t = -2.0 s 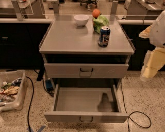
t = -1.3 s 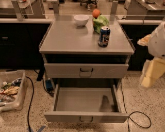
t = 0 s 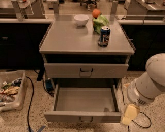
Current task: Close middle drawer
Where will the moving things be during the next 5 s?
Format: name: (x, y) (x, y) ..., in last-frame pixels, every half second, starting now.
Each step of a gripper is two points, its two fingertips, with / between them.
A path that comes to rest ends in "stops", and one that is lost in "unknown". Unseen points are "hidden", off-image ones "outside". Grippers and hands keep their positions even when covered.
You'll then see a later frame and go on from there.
robot gripper with yellow fingers: (124, 85)/(124, 124) (121, 95)/(120, 126) (117, 106)/(116, 128) (114, 115)/(113, 128) (111, 123)/(112, 128) (107, 124)/(108, 127) (105, 124)/(107, 126) (101, 124)/(104, 126) (98, 124)/(100, 126) (99, 125)/(101, 127) (98, 127)/(100, 128)

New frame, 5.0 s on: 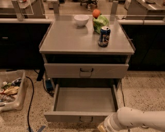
grey drawer with black handle: (86, 103) (86, 103) (86, 103) (86, 102) (86, 99) (86, 99) (86, 96) (86, 92) (86, 92) (86, 88) (86, 84)
robot gripper with yellow fingers: (98, 127)/(100, 128) (97, 125)/(100, 127) (97, 123)/(100, 126) (96, 120)/(99, 123) (96, 119)/(98, 121) (96, 117)/(98, 119) (94, 114)/(96, 117) (92, 109)/(94, 112) (92, 109)/(93, 111) (91, 104)/(93, 106) (91, 100)/(93, 102)

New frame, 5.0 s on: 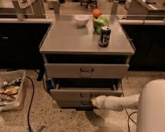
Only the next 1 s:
grey drawer with black handle: (86, 84) (86, 83) (86, 79)
robot gripper with yellow fingers: (91, 100)/(93, 102) (91, 97)/(93, 99) (92, 92)/(94, 94)

